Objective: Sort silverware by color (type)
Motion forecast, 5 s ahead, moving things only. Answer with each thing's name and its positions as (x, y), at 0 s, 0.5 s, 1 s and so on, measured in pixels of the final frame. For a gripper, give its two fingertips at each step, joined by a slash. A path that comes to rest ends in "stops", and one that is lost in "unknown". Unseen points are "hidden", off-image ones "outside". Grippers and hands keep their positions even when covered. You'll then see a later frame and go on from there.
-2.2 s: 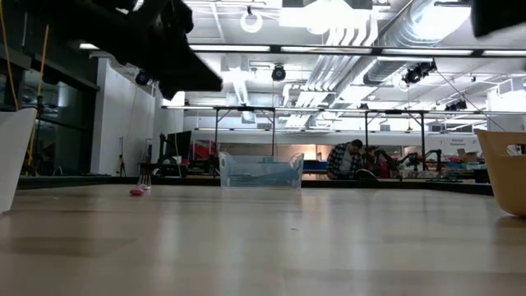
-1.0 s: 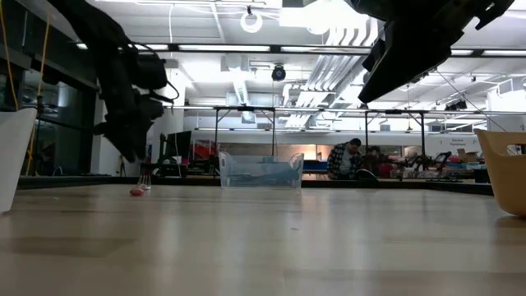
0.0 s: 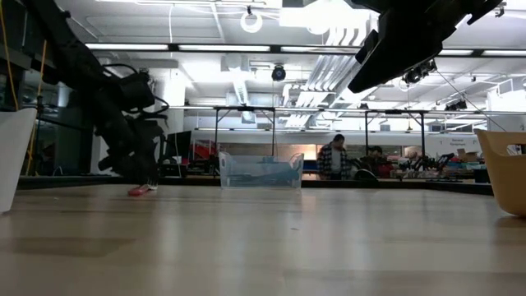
red-handled metal spatula: (143, 188) (146, 188) (122, 170) (118, 187) (118, 187) (118, 187) (116, 180) (107, 144) (97, 109) hidden hidden
robot's left gripper: (149, 185)/(159, 181) (159, 182)/(164, 179) (167, 186)/(167, 186) (161, 173)/(161, 172) (150, 166)/(152, 164) (138, 184)/(138, 186) (134, 191)/(134, 192) (142, 165)/(142, 165) (131, 116)/(131, 116) (14, 55)/(14, 55) outside
robot's right gripper: (352, 89)/(352, 89) (348, 86)/(348, 86) (348, 86)/(348, 86) (348, 86)/(348, 86) (348, 86)/(348, 86) (348, 86)/(348, 86) (348, 86)/(348, 86) (348, 86)/(348, 86) (348, 94)/(348, 94) (338, 113)/(338, 113) (338, 112)/(338, 112)

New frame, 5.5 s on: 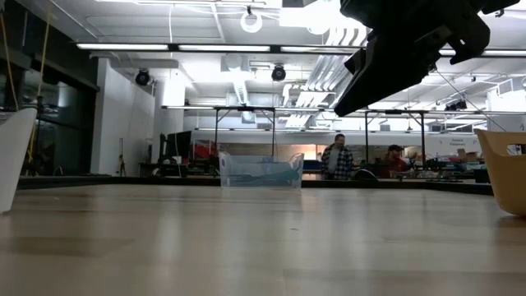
robot's left gripper: outside outside outside (123, 39)/(123, 39) (234, 65)/(234, 65) (223, 80)/(223, 80) (197, 64)/(197, 64) (176, 68)/(176, 68) (171, 59)/(171, 59) (159, 69)/(159, 69) (149, 72)/(149, 72)
robot's right gripper: (338, 112)/(338, 112) (338, 113)/(338, 113) (341, 116)/(341, 116) (327, 127)/(327, 127) (351, 104)/(351, 104) (380, 90)/(380, 90) (396, 77)/(396, 77) (407, 72)/(407, 72) (406, 70)/(406, 70) (406, 64)/(406, 64) (403, 67)/(403, 67)

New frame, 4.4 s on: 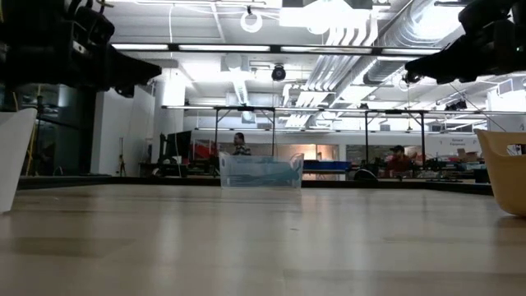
robot's left gripper: (162, 69)/(162, 69) (151, 71)/(151, 71) (142, 75)/(142, 75) (144, 80)/(144, 80) (146, 92)/(146, 92) (147, 96)/(147, 96) stops
robot's right gripper: (405, 68)/(405, 68) (406, 57)/(406, 57) (402, 72)/(402, 72) (400, 84)/(400, 84) (399, 92)/(399, 92) stops

